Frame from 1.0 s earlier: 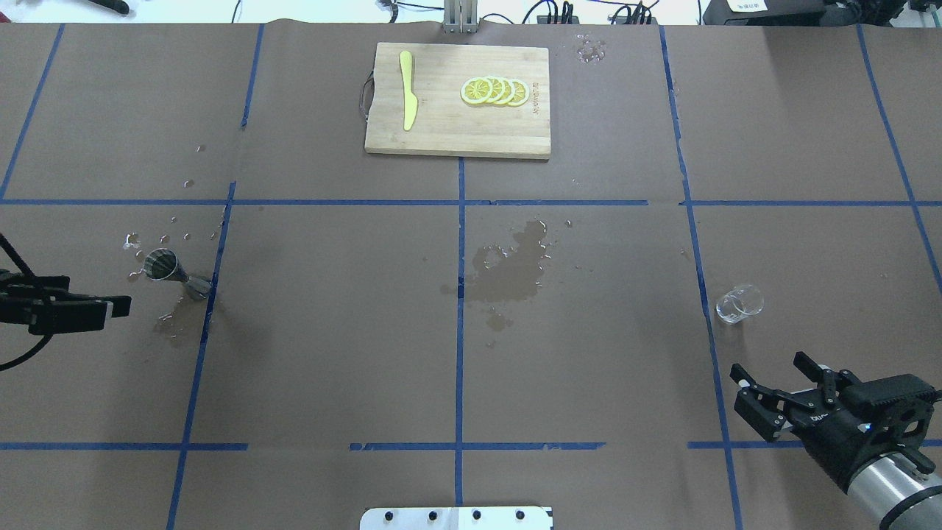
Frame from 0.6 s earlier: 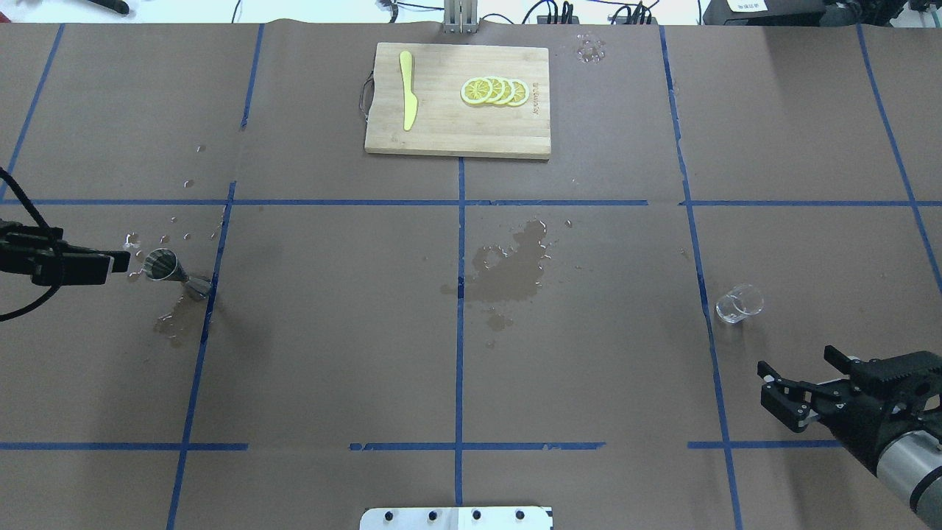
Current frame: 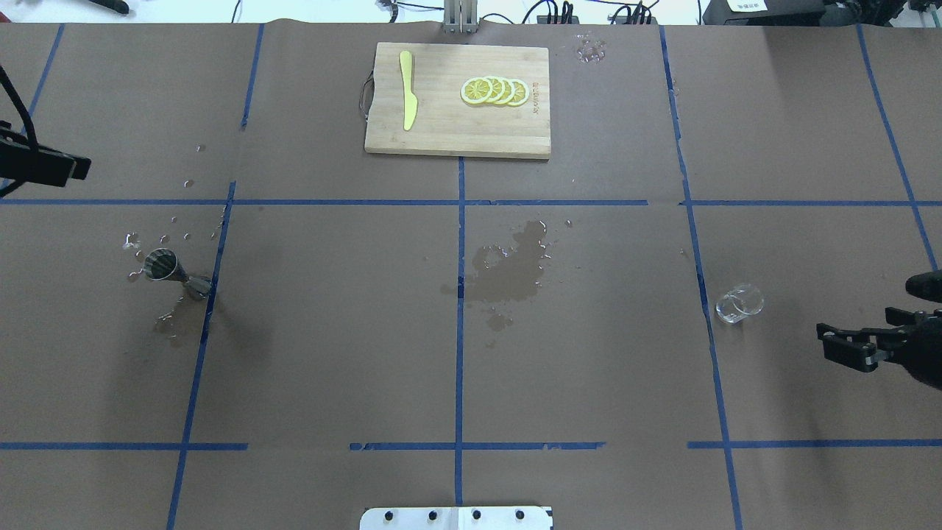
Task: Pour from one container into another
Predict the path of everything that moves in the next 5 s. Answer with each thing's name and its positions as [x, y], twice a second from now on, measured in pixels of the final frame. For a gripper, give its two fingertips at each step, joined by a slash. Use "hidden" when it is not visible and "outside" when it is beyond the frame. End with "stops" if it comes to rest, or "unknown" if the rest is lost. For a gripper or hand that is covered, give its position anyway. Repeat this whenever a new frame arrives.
robot's left gripper: [9, 134]/[82, 168] outside outside outside outside outside outside outside outside stops
robot's right gripper: [816, 331]/[880, 316] [921, 303]/outside outside outside outside outside outside stops

